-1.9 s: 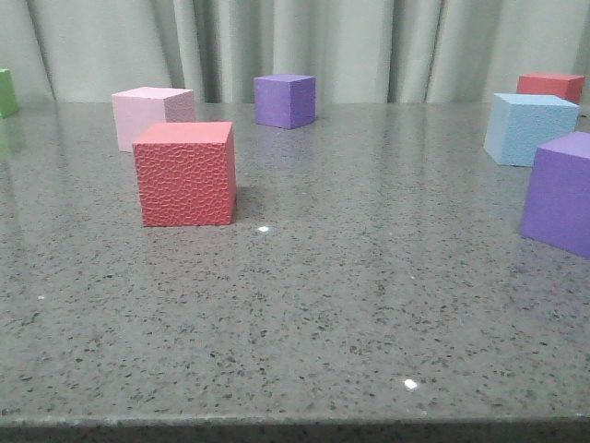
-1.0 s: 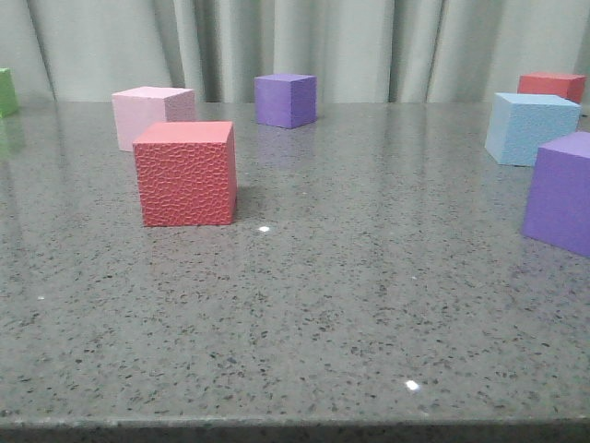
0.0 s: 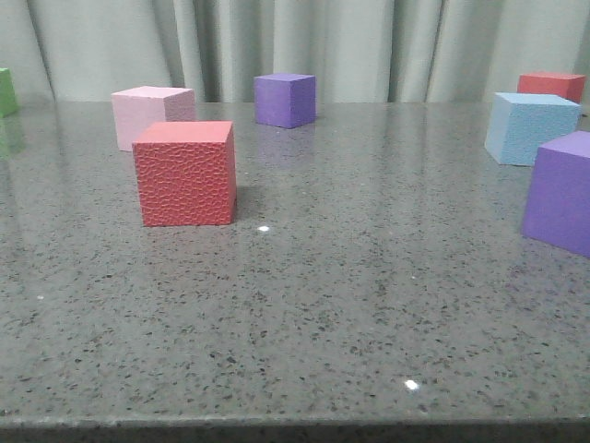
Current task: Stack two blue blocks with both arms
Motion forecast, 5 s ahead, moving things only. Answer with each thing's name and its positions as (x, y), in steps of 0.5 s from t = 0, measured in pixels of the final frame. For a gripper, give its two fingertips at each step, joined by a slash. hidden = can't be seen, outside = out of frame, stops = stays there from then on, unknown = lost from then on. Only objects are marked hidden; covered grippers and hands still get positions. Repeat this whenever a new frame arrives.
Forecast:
light blue block: (532, 128) (532, 128) (532, 128) (532, 128) (532, 128) (532, 128) (539, 128) (509, 87) (384, 32) (319, 78) (291, 114)
robot's right gripper: outside outside outside outside outside (505, 90)/(572, 100) (507, 107)/(560, 116) (475, 52)/(526, 60) outside/(388, 14) (271, 53)/(317, 73) (264, 62)/(316, 85)

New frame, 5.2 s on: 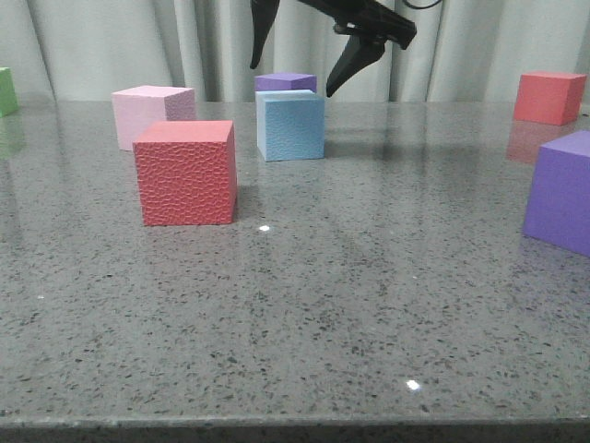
light blue block: hidden hidden hidden hidden hidden hidden hidden hidden (239, 11) (274, 39) (286, 66)
robot's left gripper: outside outside outside outside outside outside outside outside outside (244, 14)/outside (239, 17)/outside
robot's right gripper: (262, 62)/(316, 86) (270, 25)/(329, 50) outside outside outside outside outside outside outside outside outside

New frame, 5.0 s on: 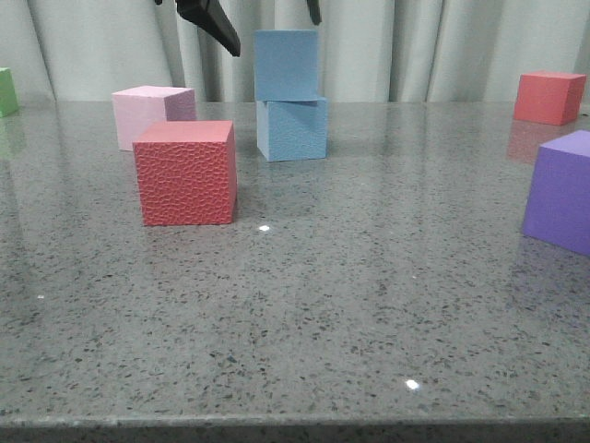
robot's left gripper: (239, 17)/outside outside outside outside outside outside outside outside outside outside outside

